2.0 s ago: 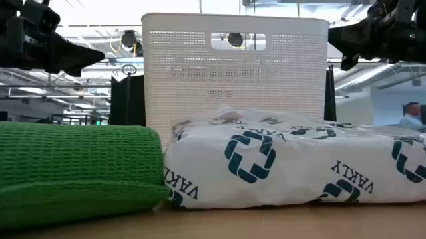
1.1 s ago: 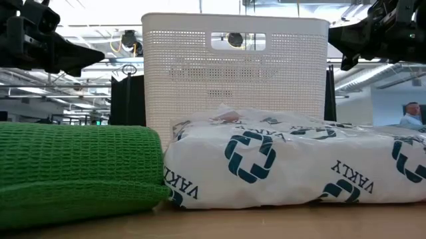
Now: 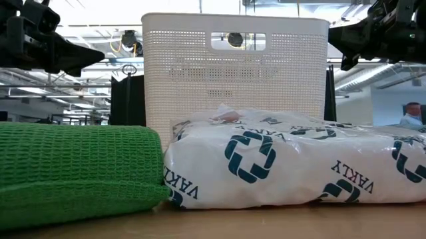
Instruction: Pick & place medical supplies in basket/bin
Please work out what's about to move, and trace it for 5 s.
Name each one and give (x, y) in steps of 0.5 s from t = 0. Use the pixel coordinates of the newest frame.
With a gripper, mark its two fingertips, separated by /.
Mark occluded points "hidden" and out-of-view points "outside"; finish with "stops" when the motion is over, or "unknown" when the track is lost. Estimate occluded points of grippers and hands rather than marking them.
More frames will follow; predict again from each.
robot's left gripper: (104, 57)/(103, 56) (104, 56)/(103, 56) (104, 57)/(103, 56) (104, 56)/(103, 55) (100, 44)/(98, 42) (89, 14)/(86, 12) (80, 4)/(77, 1) (104, 7)/(102, 5) (113, 3)/(112, 2) (101, 19)/(93, 10) (72, 75)/(12, 16)

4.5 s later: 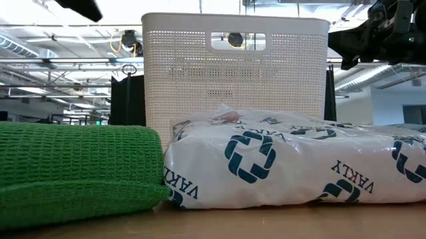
green bandage roll: (79, 173) (79, 173) (79, 173) (77, 173) (76, 174) (67, 184) (63, 173) stops
robot's left gripper: (101, 19)/(93, 10) (72, 75)/(12, 16) (33, 143)/outside (46, 157)/outside (17, 172)/outside (45, 30)/(27, 17) (84, 1)/outside outside (207, 29)/(209, 26) (225, 133)/(227, 132) (224, 141)/(227, 139)
robot's right gripper: (323, 56)/(323, 56) (323, 57)/(323, 58) (321, 60)/(321, 60) (321, 61)/(321, 61) (321, 62)/(321, 62) (321, 62)/(321, 62) (321, 62)/(321, 62) (322, 55)/(322, 55) (331, 26)/(331, 27) (328, 33)/(328, 33) (328, 34)/(328, 34)

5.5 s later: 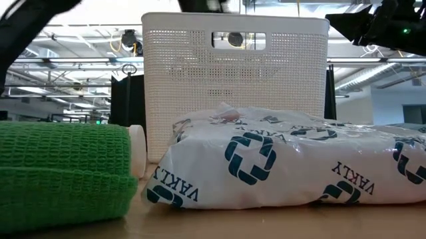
robot's left gripper: (210, 67)/(213, 60) (146, 6)/(146, 4) (135, 53)/(135, 53) (130, 68)/(130, 67) (131, 64)/(130, 64) (131, 64)/(130, 64) (131, 66)/(130, 65) stops
robot's right gripper: (328, 34)/(328, 34) (327, 37)/(327, 37) (325, 42)/(325, 42) (324, 1)/(324, 1) outside outside (398, 15)/(370, 39) (361, 107)/(352, 106) (353, 167)/(348, 155) (363, 188)/(356, 173) (378, 131)/(348, 125)

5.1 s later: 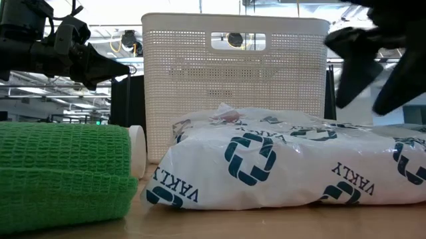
robot's left gripper: (130, 69)/(130, 68) (130, 75)/(129, 74) (129, 80)/(129, 79) (129, 79)/(129, 78) (129, 79)/(129, 78) (129, 79)/(129, 78) (129, 79)/(129, 79) (129, 79)/(129, 79) (128, 83)/(128, 83) (127, 88)/(127, 87) (127, 88)/(127, 88)
robot's right gripper: (365, 132)/(334, 123) (341, 152)/(313, 136) (346, 183)/(316, 164) (329, 142)/(309, 133) outside outside outside (232, 59)/(231, 57) (222, 122)/(217, 120) (224, 143)/(218, 142) (226, 137)/(217, 133)

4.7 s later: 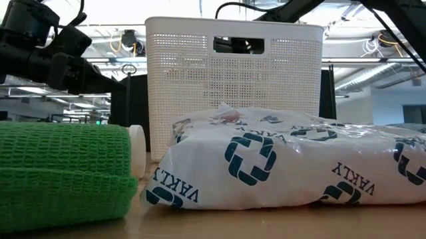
robot's left gripper: (127, 88)/(127, 88) (127, 88)/(127, 88) (127, 89)/(126, 89) (127, 89)/(127, 88) (133, 76)/(134, 75) (146, 97)/(147, 96) (163, 103)/(164, 102) (167, 107)/(168, 106) (164, 105)/(166, 105) (148, 102)/(149, 102) (150, 95)/(150, 95)
robot's right gripper: (225, 142)/(217, 140) (225, 126)/(216, 123) (229, 83)/(224, 77) (291, 34)/(294, 32) (332, 82)/(333, 81) (320, 103)/(320, 103) (303, 101)/(303, 101) (297, 106)/(297, 106) (304, 97)/(304, 97) (329, 105)/(329, 105) (348, 67)/(348, 67)

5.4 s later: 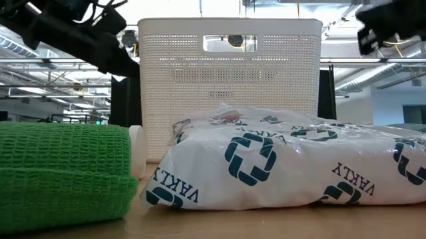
orange pill bottle with white cap: (102, 151) (102, 151) (102, 151) (102, 151) (102, 151) (103, 151) (106, 151) (99, 85) (81, 2) (94, 4) (116, 3)
robot's left gripper: (153, 76)/(153, 75) (148, 65)/(147, 64) (142, 14)/(141, 12) (134, 13)/(132, 12) (112, 101)/(80, 92) (112, 164)/(65, 174) (116, 163)/(82, 171) (110, 91)/(87, 87) outside (96, 15)/(86, 4) outside
robot's right gripper: (363, 21)/(363, 21) (354, 40)/(354, 40) (370, 19)/(370, 19) (376, 7)/(376, 7) stops

